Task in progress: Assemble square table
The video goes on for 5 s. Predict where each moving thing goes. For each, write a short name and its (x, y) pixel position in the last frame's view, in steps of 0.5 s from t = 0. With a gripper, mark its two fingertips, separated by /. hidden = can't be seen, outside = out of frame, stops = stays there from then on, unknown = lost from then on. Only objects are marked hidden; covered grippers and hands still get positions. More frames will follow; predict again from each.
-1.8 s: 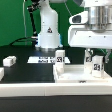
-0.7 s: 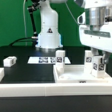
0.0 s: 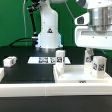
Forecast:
gripper: (95, 61)/outside (93, 62)/outside (92, 62)/(111, 62) (91, 63)/(107, 61) (95, 62)/(102, 62) (94, 62)/(103, 62) (94, 62)/(104, 63) (95, 62)/(102, 63) (98, 62)/(102, 64) (99, 62)/(102, 64) (96, 61)/(105, 65)

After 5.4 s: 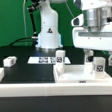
gripper: (92, 61)/(108, 64) (90, 62)/(110, 63) (89, 63)/(110, 62) (92, 63)/(107, 62) (95, 63)/(104, 62) (95, 63)/(103, 63) (96, 62)/(103, 64) (98, 62)/(102, 64) (98, 62)/(102, 64) (93, 62)/(109, 65) (90, 62)/(110, 64)

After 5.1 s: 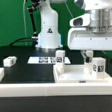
gripper: (90, 62)/(110, 64) (89, 63)/(110, 63) (88, 65)/(106, 62) (93, 64)/(101, 63) (93, 63)/(102, 63) (96, 63)/(104, 64) (98, 63)/(104, 64) (99, 62)/(103, 64) (98, 62)/(104, 65) (94, 63)/(108, 66) (91, 63)/(110, 65)

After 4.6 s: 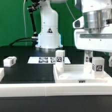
white table leg: (98, 68) (98, 68) (98, 68) (98, 68) (97, 68) (95, 68) (90, 68) (88, 68) stops
white square tabletop: (80, 75) (80, 75) (80, 75) (80, 75) (79, 75) (78, 75) (73, 74) (72, 74) stops
gripper: (93, 63)/(109, 65) (91, 63)/(110, 64) (89, 64)/(109, 64) (88, 65)/(107, 63) (94, 64)/(102, 63) (92, 64)/(101, 64) (85, 63)/(94, 64) (81, 61)/(99, 62) (73, 50)/(93, 50) (71, 51)/(91, 51) (59, 51)/(77, 51)

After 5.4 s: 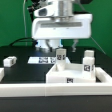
gripper: (51, 52)/(69, 51) (25, 53)/(42, 53) (8, 53)/(25, 53) (1, 55)/(17, 56) (4, 57)/(19, 57) (5, 57)/(20, 58) (4, 58)/(18, 58) (4, 59)/(18, 58) (7, 59)/(20, 58) (6, 61)/(19, 60) (3, 61)/(17, 60)

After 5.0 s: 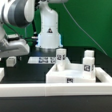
white table leg: (11, 61) (11, 61) (11, 61) (11, 61) (12, 61) (14, 59) (15, 53) (20, 50) (22, 50) (24, 52) (21, 54)
gripper: (3, 61)/(17, 60) (1, 61)/(16, 60) (1, 62)/(16, 60) (4, 63)/(19, 62) (8, 63)/(15, 63) (9, 63)/(15, 62) (12, 53)/(19, 52) (13, 53)/(20, 52) (17, 52)/(25, 52) (19, 53)/(26, 53) (16, 52)/(24, 53)

